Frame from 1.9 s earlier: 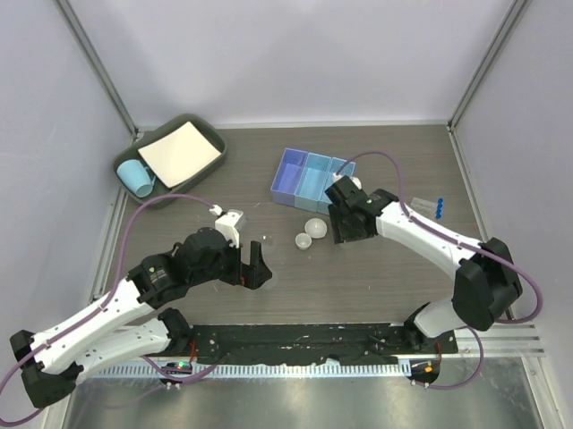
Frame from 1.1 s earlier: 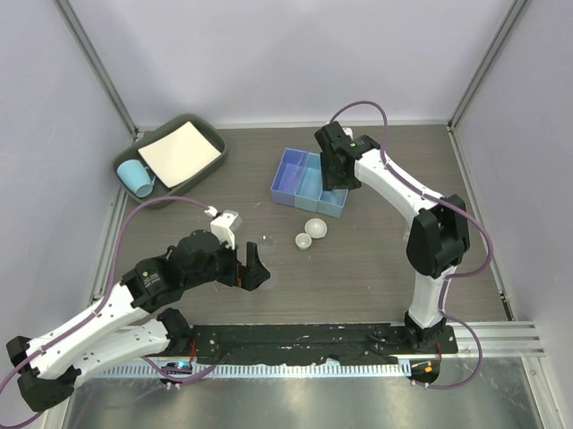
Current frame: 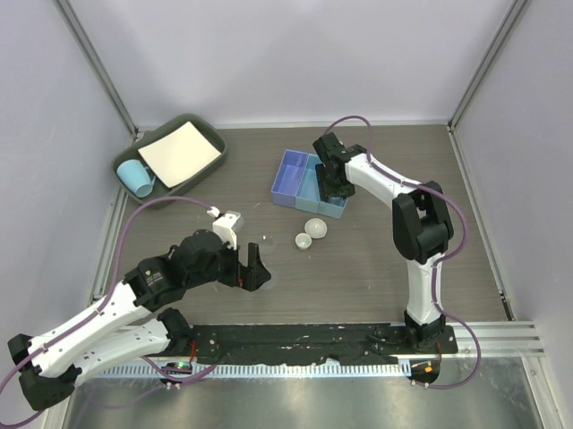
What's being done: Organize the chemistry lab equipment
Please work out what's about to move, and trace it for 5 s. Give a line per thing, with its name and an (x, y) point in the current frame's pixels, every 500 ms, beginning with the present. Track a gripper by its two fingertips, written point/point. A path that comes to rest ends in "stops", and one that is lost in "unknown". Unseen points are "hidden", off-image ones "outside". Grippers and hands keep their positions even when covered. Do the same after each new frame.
small white crucible: (304, 241) (304, 241) (304, 241) (304, 241) (302, 242) (300, 243) (298, 244) (298, 220) (301, 185) (310, 172) (310, 179)
robot's right gripper: (327, 201)/(342, 198) (326, 196)/(345, 193) (325, 194)/(347, 190) (303, 206)/(325, 198) (305, 234)/(321, 231) (302, 237)/(312, 235) (300, 242)/(307, 240) (295, 242)/(295, 242) (288, 194)/(289, 193) (320, 171)/(321, 171) (316, 178)/(316, 178)

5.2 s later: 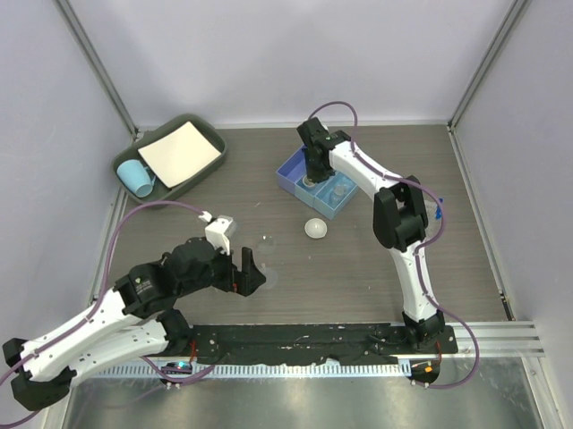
white evaporating dish: (316, 228) (316, 228) (316, 228) (316, 228) (316, 228) (315, 228) (316, 229) (312, 225) (308, 226) (316, 186) (326, 162)
robot's right gripper: (316, 182)/(317, 182) (313, 186)/(320, 185) (314, 167)/(326, 166) (314, 213)/(329, 211) (314, 232)/(328, 232) (314, 227)/(328, 228) (318, 230)/(331, 231) (322, 229)/(326, 230) (318, 224)/(318, 224) (321, 189)/(321, 189) (339, 156)/(339, 156)

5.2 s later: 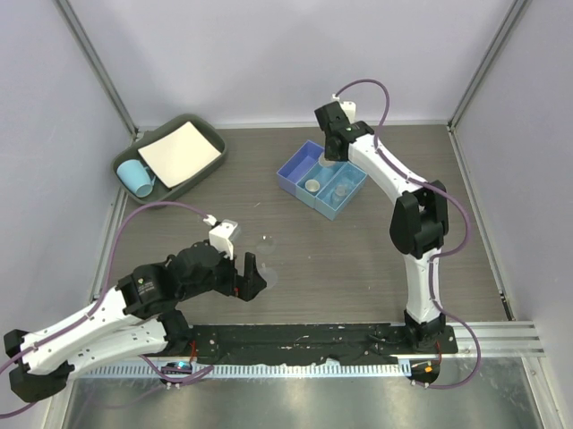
blue three-compartment tray: (321, 180) (323, 180) (324, 180) (325, 181) (325, 181) (323, 180) (320, 177) (315, 174) (314, 183) (303, 208) (303, 220)
small white crucible: (312, 186) (313, 186) (314, 187) (315, 187) (315, 188) (314, 187) (313, 185) (313, 182) (312, 192) (303, 218) (307, 230)
white evaporating dish: (329, 159) (329, 166) (329, 173) (331, 175) (332, 174) hidden hidden hidden hidden hidden hidden
clear watch glass: (266, 244) (266, 244) (266, 244) (266, 244) (266, 244) (266, 244) (266, 244) (266, 244) (266, 244) (264, 247) (259, 257)
robot's right gripper: (338, 157)/(338, 157) (339, 167)/(339, 167) (336, 171)/(337, 171) (331, 170)/(342, 169) (323, 153)/(336, 152) (300, 168)/(318, 168) (296, 174)/(313, 176) (303, 178)/(303, 178) (302, 189)/(302, 189) (290, 217)/(291, 217) (286, 232)/(303, 231)

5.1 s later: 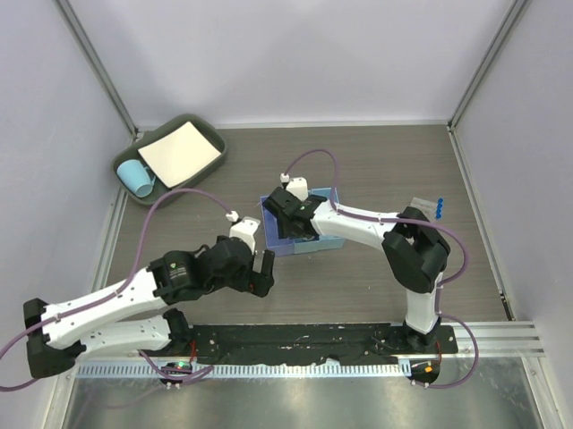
translucent plastic funnel: (268, 278) hidden (268, 278) (269, 279) (264, 281) (276, 244) (271, 218) (279, 207) (277, 208) (275, 210) (274, 212)
robot's left gripper: (242, 270)/(273, 281) (255, 272)/(278, 279) (263, 267)/(278, 272) (268, 263)/(273, 265) (265, 266)/(266, 267) (273, 230)/(275, 230) (270, 202)/(271, 202) (280, 193)/(282, 193) (279, 190)/(280, 190) (270, 196)/(271, 196) (272, 203)/(273, 203)
robot's right gripper: (288, 232)/(306, 230) (300, 206)/(320, 203) (311, 208)/(333, 205) (312, 210)/(332, 207) (313, 213)/(332, 210) (323, 210)/(342, 208) (334, 217)/(354, 214) (334, 226)/(353, 223) (332, 227)/(350, 224) stops

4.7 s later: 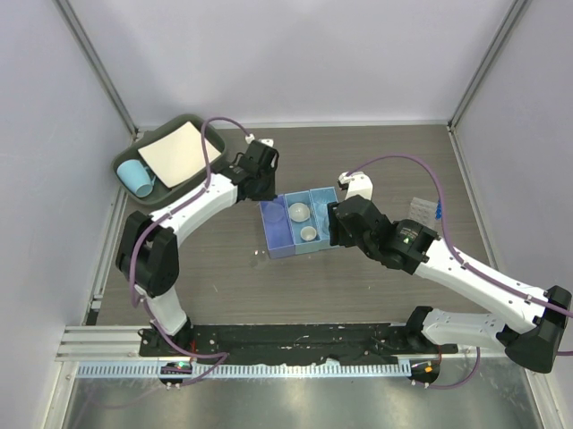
robot's left gripper: (270, 197)/(271, 197) (270, 203)/(276, 203) (267, 195)/(289, 197) (239, 191)/(270, 191) (216, 244)/(249, 239) (223, 256)/(252, 248) (230, 258)/(255, 249) (239, 262)/(259, 253) (242, 261)/(260, 253) (250, 259)/(256, 256) (252, 259)/(253, 258)
robot's right gripper: (331, 228)/(349, 225) (324, 234)/(344, 230) (314, 240)/(333, 236) (304, 255)/(305, 255) (289, 267)/(289, 267) (281, 268)/(281, 268) (273, 265)/(273, 265) (268, 263)/(268, 263) (266, 263)/(266, 263) stops

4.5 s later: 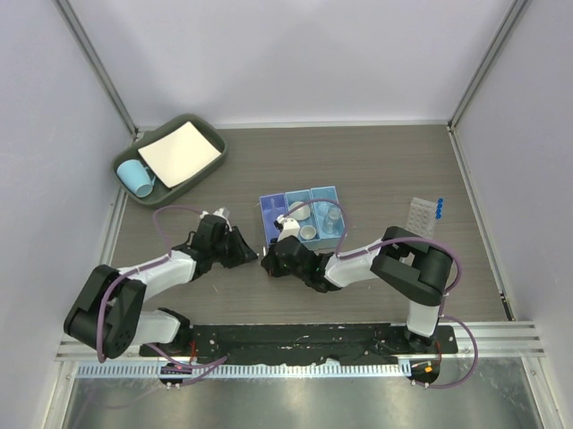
clear watch glass: (258, 256) (257, 256) (254, 256) (247, 255) (258, 229) (267, 228) (274, 230) (277, 235) stops
robot's left gripper: (251, 259)/(256, 257) (253, 258)/(253, 258) (249, 258)/(250, 257) (242, 257)/(242, 256) (254, 228)/(254, 228) (272, 220)/(272, 220) (270, 230)/(270, 230) (278, 235)/(278, 235) (275, 233)/(282, 233) (267, 223)/(279, 224) (256, 205)/(273, 206)
robot's right gripper: (263, 262)/(263, 262) (263, 262)/(263, 262) (262, 262)/(271, 261) (270, 257)/(282, 254) (288, 261)/(300, 258) (298, 257)/(310, 254) (304, 262)/(316, 258) (306, 265)/(318, 262) (307, 266)/(319, 262) (307, 266)/(319, 262) (300, 263)/(315, 258)

